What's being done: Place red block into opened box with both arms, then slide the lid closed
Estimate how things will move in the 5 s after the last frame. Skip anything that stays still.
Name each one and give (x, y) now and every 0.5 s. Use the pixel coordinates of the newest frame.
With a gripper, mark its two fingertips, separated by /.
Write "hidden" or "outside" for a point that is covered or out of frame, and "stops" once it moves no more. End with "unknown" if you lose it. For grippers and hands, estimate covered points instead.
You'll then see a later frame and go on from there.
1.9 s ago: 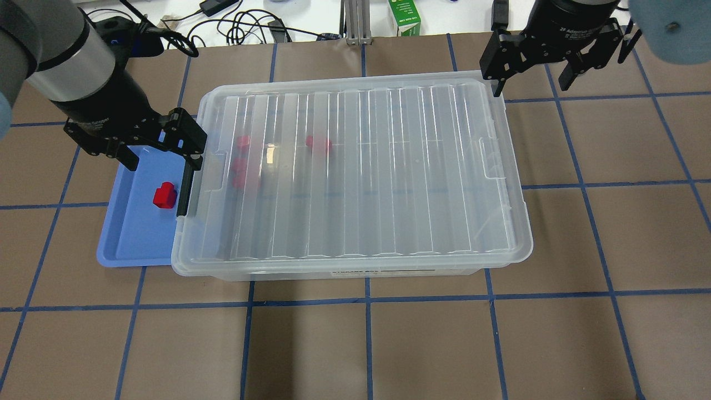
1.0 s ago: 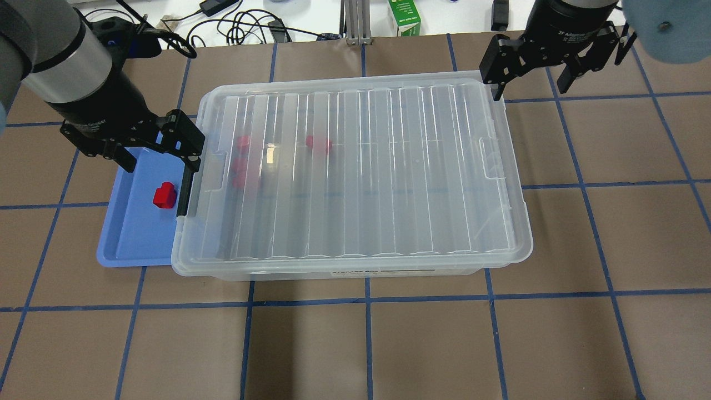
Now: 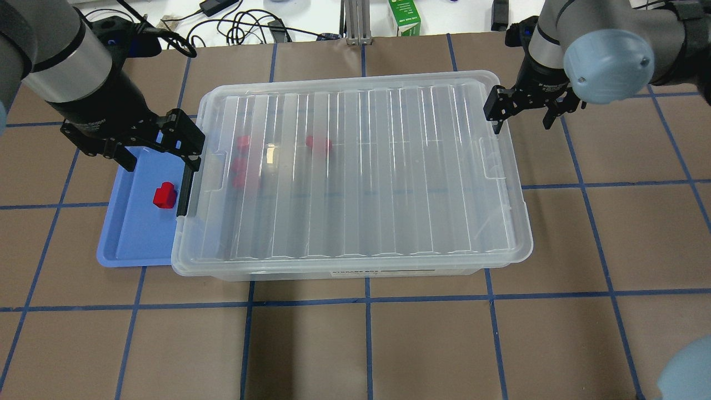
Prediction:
clear plastic lid: (352, 172) (360, 171) (377, 169) (409, 167) (441, 166) (461, 166) (468, 166) (472, 166) stops
red block: (164, 196) (164, 196) (164, 196) (164, 196) (164, 196) (164, 196) (164, 196) (164, 196) (163, 196) (158, 191) (145, 154)
robot's left gripper: (138, 169)/(197, 168) (138, 169)/(196, 169) (124, 165)/(183, 165) (67, 165)/(121, 165) (53, 159)/(98, 161) (88, 168)/(127, 170) (110, 180)/(147, 179) (133, 195)/(168, 193) (146, 198)/(179, 196) (158, 197)/(171, 196) (132, 162)/(147, 162)
robot's right gripper: (498, 128)/(544, 124) (499, 131)/(545, 127) (521, 127)/(567, 123) (548, 123)/(595, 118) (580, 119)/(629, 115) (601, 119)/(650, 116) (614, 120)/(663, 116) (619, 118)/(669, 114) (626, 105)/(678, 101) (651, 74)/(710, 71) (655, 62)/outside

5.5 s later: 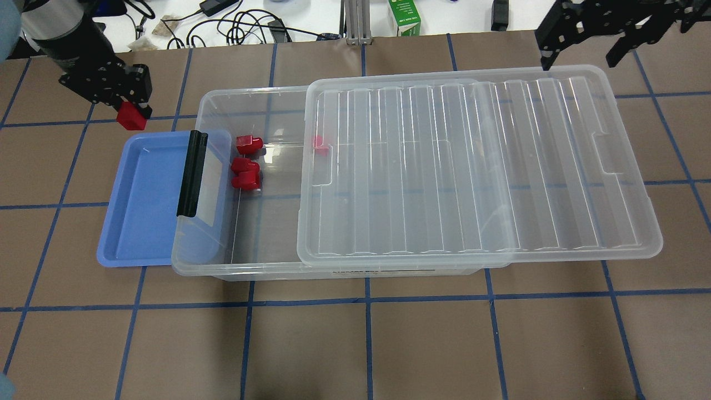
red block: (131, 116) (192, 132) (226, 162) (243, 183) (255, 189) (261, 193) (266, 196) (270, 198) stops
robot's left gripper: (131, 119)/(149, 118) (198, 140)/(216, 139) (230, 174)/(247, 173) (244, 189)/(260, 189) (252, 194)/(267, 193) (257, 196)/(271, 195) (264, 199)/(278, 198) (265, 200)/(279, 199) (253, 196)/(286, 195) (242, 185)/(281, 184) (220, 165)/(265, 163)
robot's right gripper: (544, 66)/(605, 63) (505, 71)/(564, 71) stops

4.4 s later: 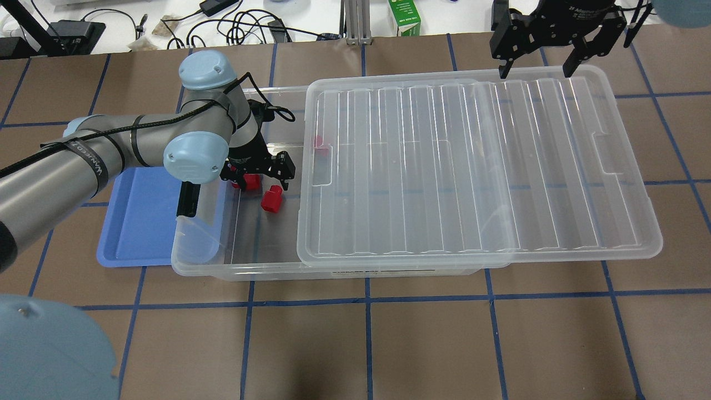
clear plastic lid: (474, 166) (474, 166) (474, 166) (474, 166) (474, 166) (474, 166) (474, 166) (445, 167) (403, 170) (385, 170) (363, 171)
robot's left gripper: (243, 186)/(282, 185) (225, 170)/(269, 169) (182, 136)/(235, 136) (150, 145)/(207, 144) (143, 160)/(201, 158) (141, 162)/(200, 160) (143, 162)/(201, 159) stops
robot's right gripper: (504, 74)/(563, 73) (504, 75)/(563, 73) (504, 75)/(563, 73) (530, 73)/(589, 70) (653, 86)/(710, 80) (657, 133)/(706, 129) (638, 148)/(686, 145) (604, 145)/(652, 142) (559, 138)/(607, 136) (525, 133)/(572, 132) (520, 131)/(567, 130)

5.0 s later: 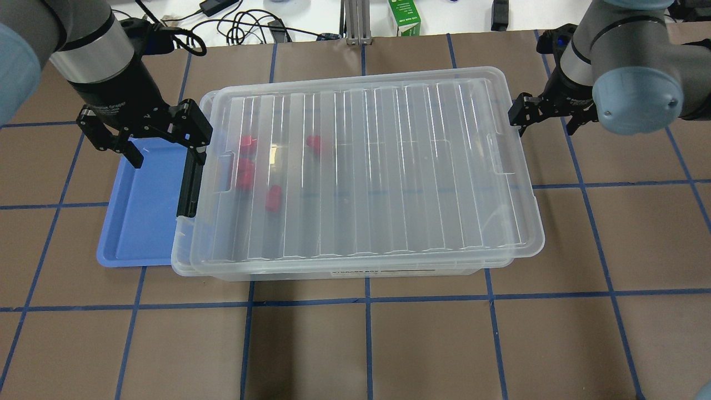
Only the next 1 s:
robot's right gripper: (520, 132)/(567, 130) (534, 106)/(585, 103) (551, 87)/(610, 84)

